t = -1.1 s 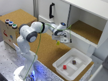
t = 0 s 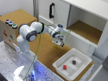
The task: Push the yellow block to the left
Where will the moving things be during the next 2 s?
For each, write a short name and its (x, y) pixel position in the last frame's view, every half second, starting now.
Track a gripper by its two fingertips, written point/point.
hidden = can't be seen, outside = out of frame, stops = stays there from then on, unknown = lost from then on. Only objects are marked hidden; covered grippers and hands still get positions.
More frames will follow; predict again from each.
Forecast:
gripper: (59, 44)/(57, 43) (58, 44)/(56, 43) (59, 43)/(55, 41) (61, 42)/(56, 40) (63, 44)/(57, 42)

